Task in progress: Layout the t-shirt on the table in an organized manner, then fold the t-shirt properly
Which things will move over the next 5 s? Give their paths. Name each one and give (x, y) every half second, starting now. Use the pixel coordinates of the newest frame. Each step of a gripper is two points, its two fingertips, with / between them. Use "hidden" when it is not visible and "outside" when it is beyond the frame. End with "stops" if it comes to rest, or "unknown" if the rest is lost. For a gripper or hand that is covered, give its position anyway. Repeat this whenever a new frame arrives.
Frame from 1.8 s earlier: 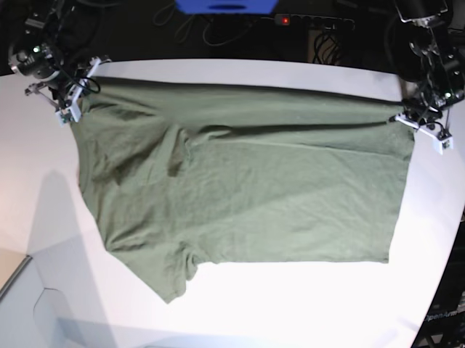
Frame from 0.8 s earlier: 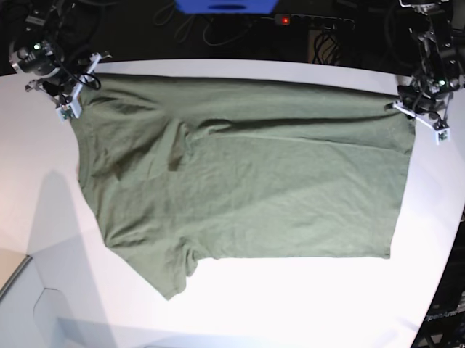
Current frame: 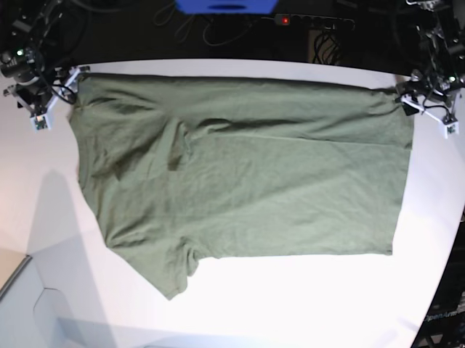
robot's left gripper: (429, 103)/(405, 110) (449, 154)/(425, 164) (450, 191)/(428, 205) (450, 188)/(428, 202) (445, 192)/(423, 206) (417, 222)/(395, 232) (400, 230)/(376, 234) (401, 219)/(377, 223) (381, 221)/(380, 221) (386, 220)/(385, 220) (398, 232)/(397, 232)
robot's right gripper: (74, 99)/(50, 104) (77, 157)/(52, 163) (125, 246)/(103, 250) (116, 251)/(95, 249) (114, 238)/(94, 236) (105, 234)/(104, 234) stops

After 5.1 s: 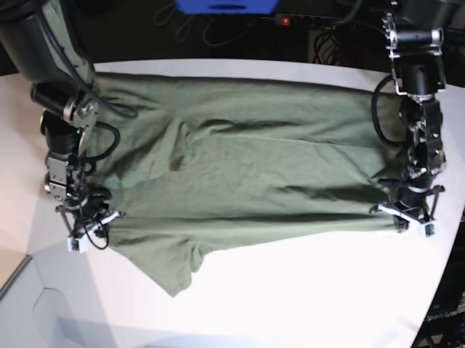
green t-shirt: (237, 165) (236, 160) (235, 152) (234, 142) (233, 133) (232, 124) stops
robot's left gripper: (398, 229)/(397, 230) (397, 227)/(396, 227) (398, 223)/(397, 223) (397, 209)/(396, 209) (403, 189)/(402, 189) (409, 168)/(408, 168) (402, 146)/(401, 147) (397, 149)/(392, 151) (404, 145)/(381, 152) stops
robot's right gripper: (105, 233)/(104, 232) (99, 226)/(98, 226) (68, 224)/(67, 224) (72, 172)/(71, 172) (70, 157)/(69, 157) (69, 147)/(68, 147) (79, 127)/(78, 127) (96, 118)/(81, 120) (84, 158)/(67, 159) (129, 199)/(114, 200) (157, 189)/(143, 192)

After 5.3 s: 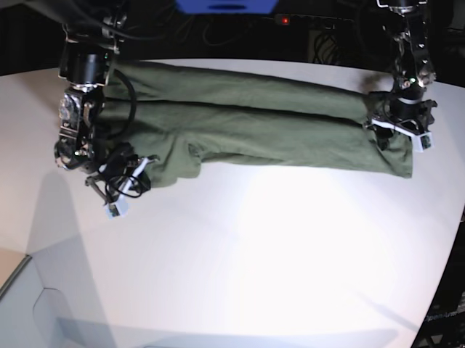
green t-shirt: (232, 123) (235, 120) (236, 118) (236, 118) (236, 120) (237, 122) (237, 124) (236, 127) (224, 133) (201, 131) (201, 132)
robot's left gripper: (405, 143)/(382, 150) (404, 143)/(381, 151) (404, 144)/(381, 151) (410, 145)/(376, 155) (438, 148)/(403, 163) (423, 140)/(389, 151) (409, 143)/(400, 146) (405, 152)/(402, 153) (351, 178)/(348, 178) (234, 156)/(230, 155) (230, 163)/(227, 161)
robot's right gripper: (148, 190)/(147, 190) (131, 165)/(130, 166) (102, 136)/(101, 136) (127, 119)/(126, 119) (129, 123)/(128, 123) (128, 125)/(127, 125) (128, 128)/(127, 128) (126, 132)/(125, 133) (131, 139)/(130, 139) stops

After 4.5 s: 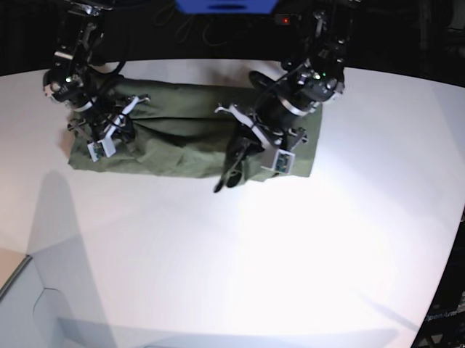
robot's left gripper: (234, 156)/(230, 155) (230, 163)/(227, 161) (234, 167)/(217, 162) (257, 187)/(235, 181) (292, 160)/(281, 158) (290, 161)/(278, 160) (290, 161)/(278, 160) (290, 161)/(278, 160) (291, 182)/(279, 180) (340, 150)/(340, 150) (310, 147)/(310, 147)
robot's right gripper: (132, 139)/(131, 140) (131, 138)/(131, 138) (131, 138)/(130, 138) (131, 140)/(130, 140) (134, 147)/(112, 154) (93, 139)/(69, 137) (101, 134)/(77, 132) (98, 129)/(91, 128) (98, 130)/(95, 130) (96, 135)/(93, 135) (96, 144)/(93, 144)

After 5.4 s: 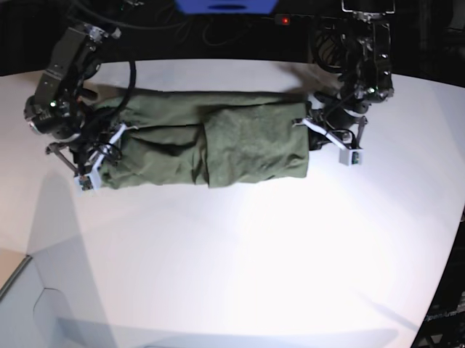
green t-shirt: (206, 138) (232, 143) (245, 141) stops
robot's left gripper: (307, 148)/(307, 148) (307, 148)/(307, 148) (308, 144)/(308, 144) (308, 144)/(307, 144) (307, 145)/(307, 145) (310, 143)/(309, 143) (380, 141)/(380, 141) (381, 145)/(374, 147) (327, 149)/(318, 149) (309, 156)/(286, 157) (319, 148)/(288, 151)
robot's right gripper: (114, 159)/(111, 160) (224, 159)/(221, 162) (270, 146)/(268, 149) (276, 152)/(273, 155) (292, 145)/(282, 160) (266, 167)/(245, 187) (262, 130)/(250, 142) (268, 121)/(256, 132) (202, 156)/(187, 168) (166, 148)/(150, 158) (165, 151)/(150, 160)

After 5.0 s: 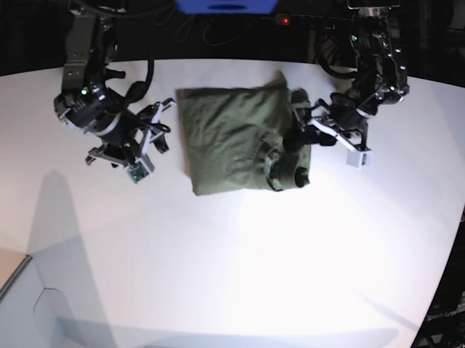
green t-shirt: (245, 139) (235, 138) (242, 159) (206, 154) (185, 147) (187, 151) stops
robot's left gripper: (319, 148)/(288, 151) (281, 152)/(262, 154) (278, 179)/(273, 178) (216, 196)/(215, 190) (171, 188)/(172, 182) (171, 204)/(178, 173) (163, 279)/(160, 242) (317, 259)/(293, 232) (388, 187)/(360, 167) (406, 165)/(376, 148) (407, 163)/(378, 145)
robot's right gripper: (165, 151)/(150, 160) (165, 151)/(150, 160) (106, 151)/(89, 157) (61, 124)/(46, 126) (51, 108)/(36, 108) (53, 110)/(38, 110) (57, 109)/(41, 109) (118, 130)/(117, 130) (170, 133)/(170, 133) (179, 125)/(178, 125) (156, 135)/(155, 135)

